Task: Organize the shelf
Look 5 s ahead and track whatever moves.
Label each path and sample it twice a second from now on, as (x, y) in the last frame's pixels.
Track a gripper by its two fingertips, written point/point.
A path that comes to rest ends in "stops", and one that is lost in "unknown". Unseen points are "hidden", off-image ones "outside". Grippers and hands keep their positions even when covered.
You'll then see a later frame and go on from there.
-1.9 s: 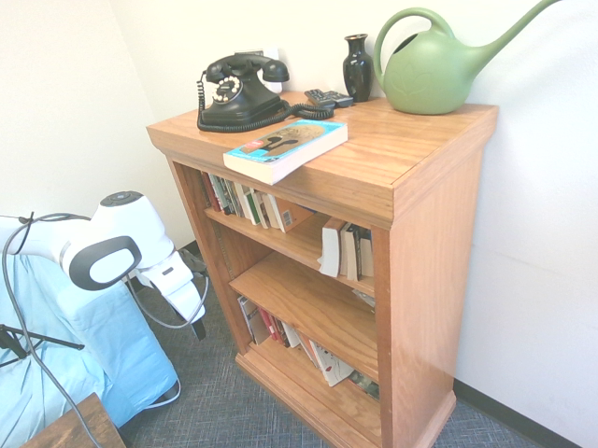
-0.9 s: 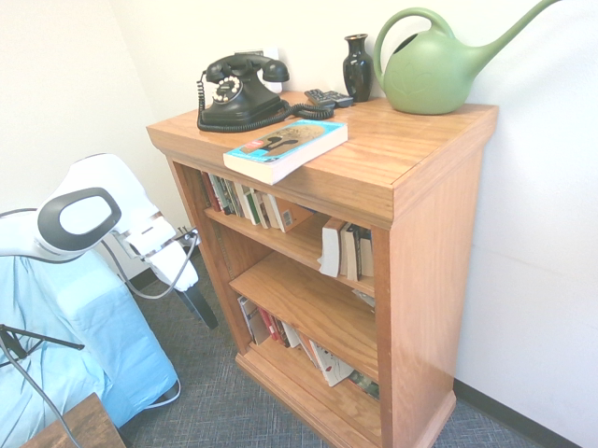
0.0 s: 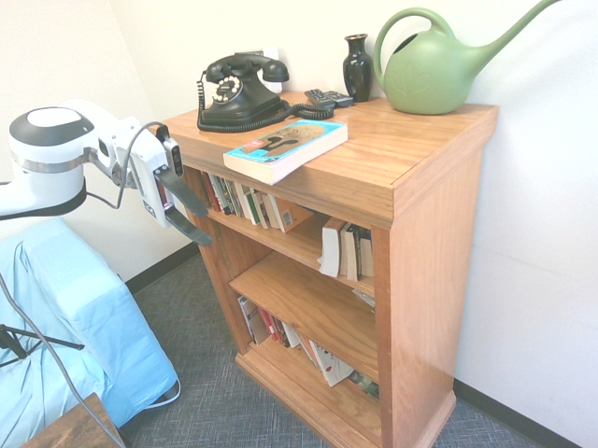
blue and gold paperback book: (286, 147) (286, 147) (286, 147) (286, 147) (286, 147) (286, 147) (287, 147) (288, 145) (289, 144) (266, 141) (224, 168)
gripper: (202, 207)/(207, 234) (202, 171)/(212, 208) (216, 160)/(227, 199) (227, 152)/(238, 191) (242, 143)/(252, 182) (248, 143)/(257, 183) (250, 150)/(257, 179) (253, 159)/(257, 175) (256, 163)/(257, 171) (233, 153)/(235, 161) (182, 206)/(184, 211)

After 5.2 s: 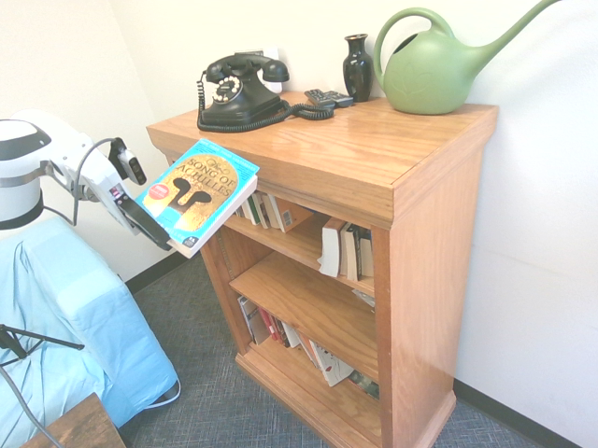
blue and gold paperback book: (198, 197) (187, 250) (216, 251) (234, 240) (247, 235) (260, 230) (273, 229) (278, 227) (281, 225) (286, 221) (288, 219)
gripper: (162, 244)/(164, 247) (162, 291)/(163, 292) (197, 295)/(197, 295) (214, 281)/(212, 280) (227, 274)/(224, 273) (237, 259)/(234, 257) (249, 255)/(245, 253) (256, 249)/(253, 248) (262, 246)/(259, 245) (267, 242)/(264, 242) (266, 237)/(264, 236)

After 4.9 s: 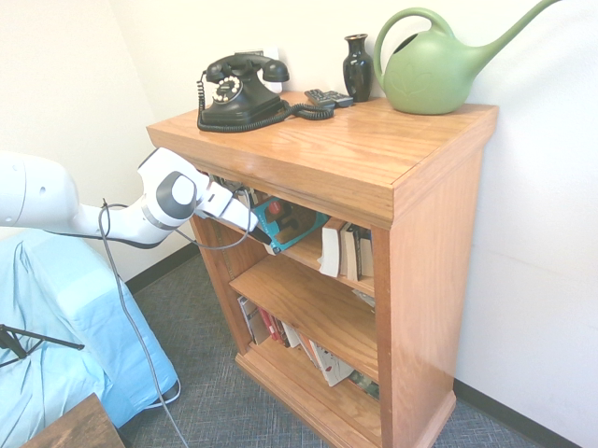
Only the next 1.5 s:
gripper: (266, 238)/(264, 237) (267, 237)/(264, 235) (267, 237)/(261, 235) (250, 246)/(238, 243)

